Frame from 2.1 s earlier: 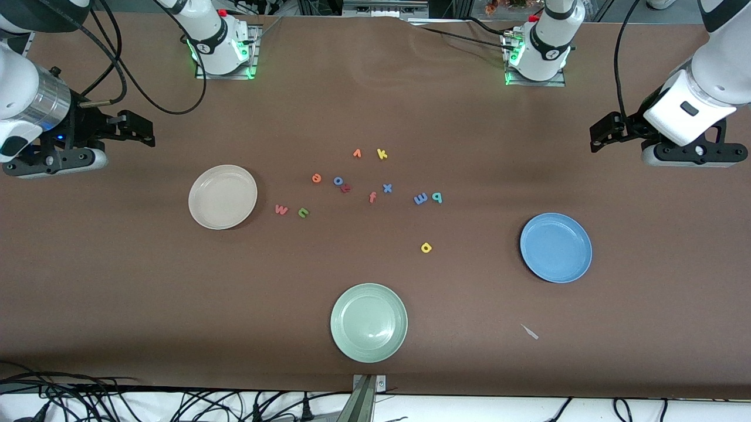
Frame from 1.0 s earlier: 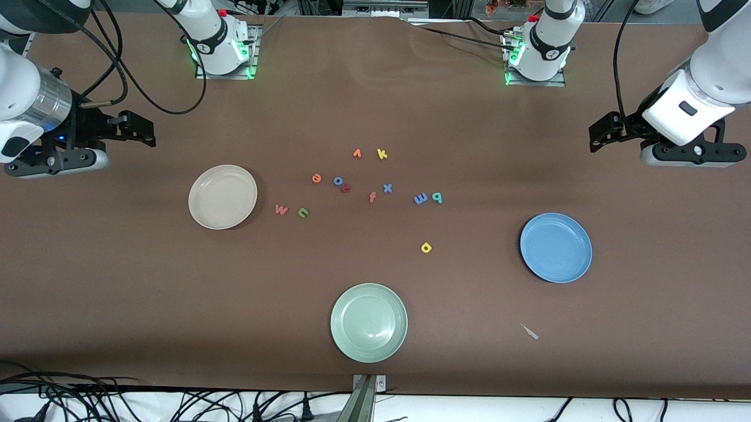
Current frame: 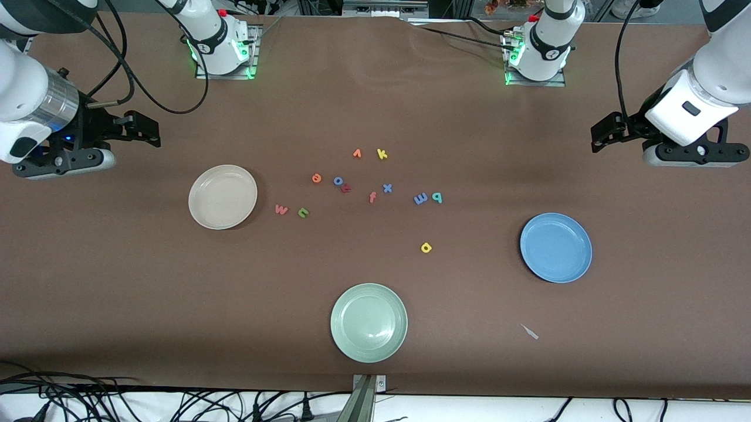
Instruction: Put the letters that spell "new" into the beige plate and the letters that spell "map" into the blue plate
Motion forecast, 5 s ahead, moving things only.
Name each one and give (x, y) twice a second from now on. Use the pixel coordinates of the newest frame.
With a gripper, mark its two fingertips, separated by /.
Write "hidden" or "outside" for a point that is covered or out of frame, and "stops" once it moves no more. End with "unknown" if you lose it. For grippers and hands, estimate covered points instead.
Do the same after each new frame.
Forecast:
robot's left gripper: (594, 147)/(641, 148) (594, 148)/(641, 148) (594, 148)/(641, 149) (594, 148)/(641, 149) (592, 147)/(639, 148) (573, 145)/(618, 148) (502, 156)/(541, 166) (455, 174)/(485, 194) (417, 183)/(441, 203) (403, 183)/(424, 203) (408, 188)/(425, 206)
robot's right gripper: (113, 149)/(158, 142) (119, 151)/(165, 144) (141, 160)/(184, 154) (213, 181)/(251, 177) (245, 196)/(279, 196) (260, 209)/(291, 211) (267, 206)/(296, 208) (264, 207)/(294, 209) (267, 209)/(295, 210) (269, 210)/(293, 211) (272, 211)/(291, 212)

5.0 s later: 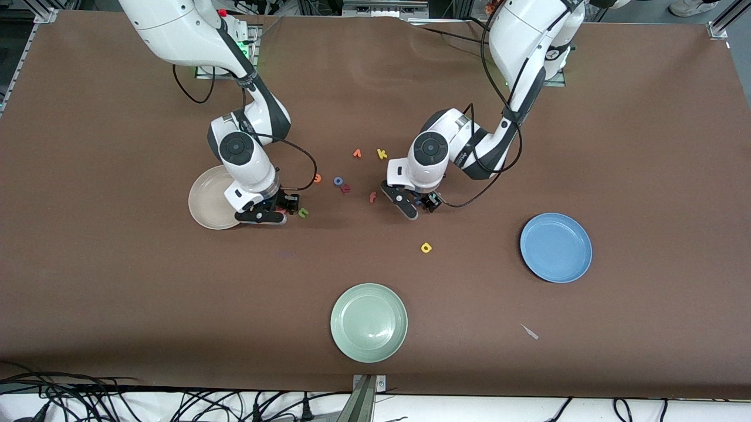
pink letter w: (280, 210) (280, 210) hidden hidden (218, 193) stops
blue letter m: (420, 198) hidden hidden hidden hidden hidden hidden (546, 229) stops
robot's left gripper: (408, 188)/(425, 206) (416, 196)/(421, 202) (427, 189)/(433, 195) (483, 199)/(491, 205) (540, 214)/(549, 218) (538, 222)/(551, 228) (511, 205)/(541, 220) (459, 198)/(492, 201) (426, 196)/(453, 195) (425, 195)/(445, 194) (432, 195)/(441, 194)
robot's right gripper: (272, 211)/(291, 212) (277, 212)/(288, 213) (270, 213)/(282, 213) (226, 216)/(240, 215) (206, 191)/(219, 190) (198, 187)/(221, 185) (259, 188)/(282, 188) (297, 202)/(320, 203) (292, 210)/(314, 212) (294, 212)/(316, 214) (300, 213)/(312, 214)

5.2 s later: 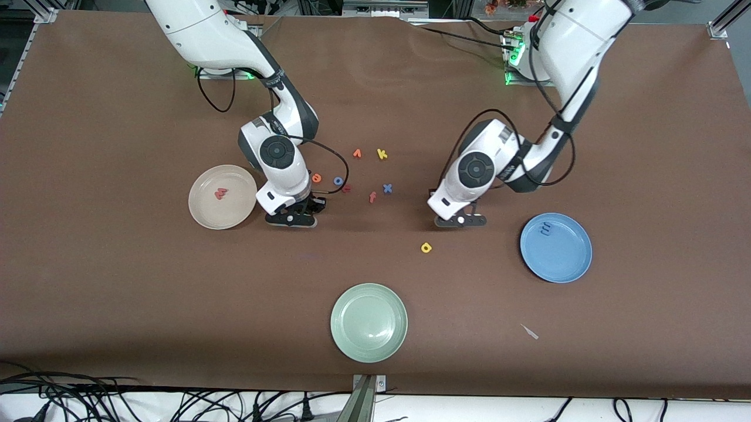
robot's left gripper: (445, 199)/(454, 199) (516, 217)/(525, 219) (537, 233)/(547, 236) (530, 243)/(550, 248) (495, 237)/(528, 247) (446, 231)/(479, 228) (416, 245)/(445, 233) (413, 252)/(438, 242) (417, 250)/(437, 243) (422, 249)/(431, 246) (453, 251)/(463, 249)
robot's right gripper: (301, 213)/(311, 214) (268, 210)/(278, 210) (233, 196)/(244, 195) (225, 189)/(239, 188) (231, 184)/(262, 182) (271, 174)/(302, 172) (291, 171)/(321, 170) (300, 179)/(329, 178) (303, 180)/(328, 179) (309, 176)/(330, 176) (309, 175)/(330, 174)

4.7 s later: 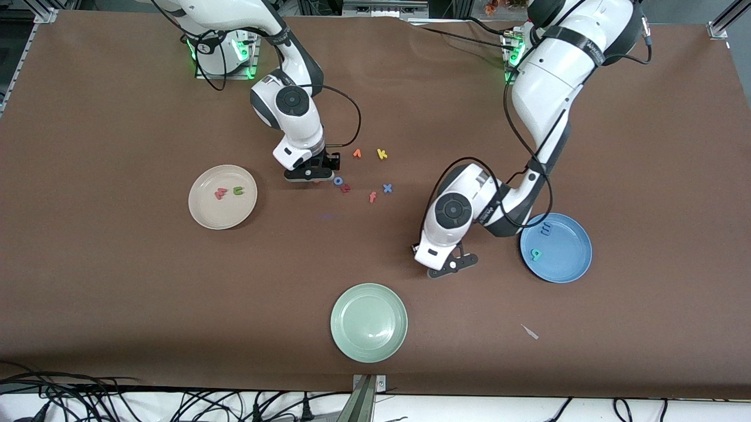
orange letter e: (317, 178) hidden hidden hidden hidden hidden hidden hidden hidden (232, 204) (232, 204)
robot's left gripper: (427, 250)/(436, 247) (477, 251)/(487, 250) (555, 242)/(565, 244) (560, 249)/(571, 252) (550, 245)/(580, 256) (546, 244)/(577, 256) (541, 245)/(576, 261) (575, 203)/(620, 218) (610, 164)/(659, 174) (589, 152)/(636, 158) (594, 156)/(641, 162)
robot's right gripper: (309, 175)/(330, 174) (309, 175)/(329, 175) (313, 177)/(327, 176) (314, 179)/(322, 178) (286, 191)/(295, 189) (244, 195)/(254, 193) (220, 196)/(229, 193) (217, 200)/(235, 196) (214, 203)/(243, 197) (199, 188)/(238, 180) (168, 161)/(212, 151)

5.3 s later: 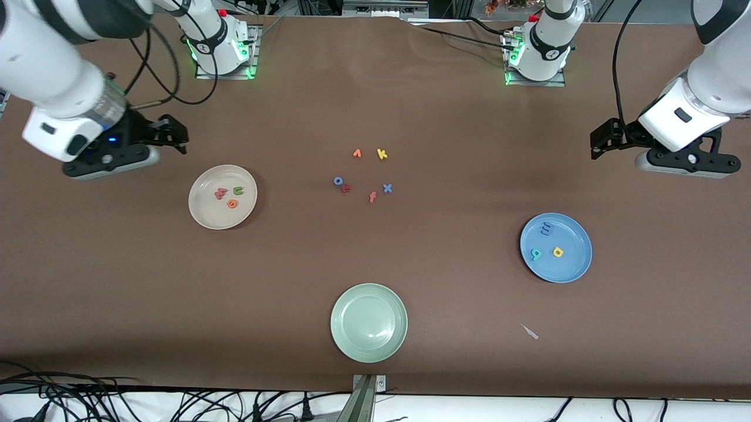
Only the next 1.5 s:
robot's left gripper: (594, 155)/(641, 160) (611, 155)/(657, 158) stops
robot's right gripper: (140, 160)/(185, 150) (104, 160)/(149, 151) (99, 159)/(145, 150) (92, 159)/(138, 151)

